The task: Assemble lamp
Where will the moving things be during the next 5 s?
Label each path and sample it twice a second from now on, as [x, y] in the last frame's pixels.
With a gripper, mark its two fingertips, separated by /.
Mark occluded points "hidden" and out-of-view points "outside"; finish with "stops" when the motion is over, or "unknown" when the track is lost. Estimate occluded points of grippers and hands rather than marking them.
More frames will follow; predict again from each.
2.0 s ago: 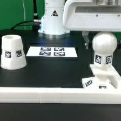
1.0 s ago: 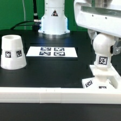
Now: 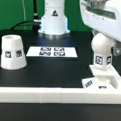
gripper: [100, 44]/[115, 53] [97, 45]/outside [95, 47]/outside [91, 49]/[118, 45] [93, 51]/[114, 44] [95, 52]/[110, 44] [103, 54]/[107, 45] [108, 54]/[101, 45] [110, 55]/[95, 46] [108, 54]/[95, 47] [104, 53]/[97, 46]

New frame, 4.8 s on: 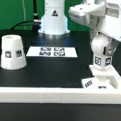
gripper: [107, 54]/[95, 47] [100, 53]/[100, 46] [97, 52]/[105, 47] [95, 51]/[109, 48] [92, 50]/[114, 49] [93, 48]/[116, 51] [96, 47]/[115, 53] [96, 47]/[116, 54] [94, 47]/outside [93, 48]/outside [94, 50]/[119, 46]

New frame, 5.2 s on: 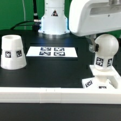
gripper: [96, 50]/[118, 46] [98, 52]/[113, 45] [104, 55]/[107, 47] [110, 55]/[101, 47] [111, 55]/[100, 48] [110, 55]/[100, 48] [103, 54]/[105, 48] [99, 53]/[112, 49] [96, 51]/[114, 50] [92, 50]/[115, 51] [92, 49]/[115, 53]

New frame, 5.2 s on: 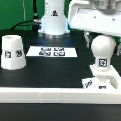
gripper: [94, 48]/[115, 53] [96, 48]/[113, 54] [96, 47]/[115, 54] [94, 48]/outside [93, 51]/outside [92, 53]/[116, 48] [93, 54]/[111, 48] [102, 56]/[108, 49] [106, 57]/[102, 49] [113, 56]/[99, 49] [112, 56]/[99, 49]

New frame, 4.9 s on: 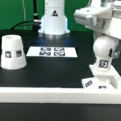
white lamp bulb: [105, 53] [104, 53] [104, 53] [104, 53] [104, 53] [104, 53] [105, 52] [104, 52] [102, 52] stops
white lamp base: [101, 80] [100, 80] [100, 80] [101, 80] [101, 80] [99, 79] [97, 78] [100, 79] [99, 79] stops
gripper: [114, 56]/[98, 49] [111, 56]/[99, 49] [105, 56]/[102, 50] [100, 55]/[108, 50] [97, 54]/[111, 51] [93, 52]/[113, 52] [93, 51]/[117, 53] [91, 51]/[120, 53] [76, 31]/[103, 32] [70, 30]/[97, 30] [50, 32]/[75, 32]

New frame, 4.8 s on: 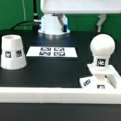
white conical lamp shade: [13, 53] [13, 53] [13, 53] [13, 53] [13, 53] [13, 53] [13, 53] [22, 50] [33, 46] [44, 43] [53, 37]
gripper: [67, 32]/[93, 31] [28, 32]/[54, 31] [28, 32]/[54, 32] [17, 31]/[40, 30] [17, 34]/[39, 33] [11, 39]/[32, 37] [16, 41]/[28, 40] [21, 41]/[23, 41] [23, 41]/[24, 41] [52, 34]/[53, 34] [72, 19]/[73, 19]

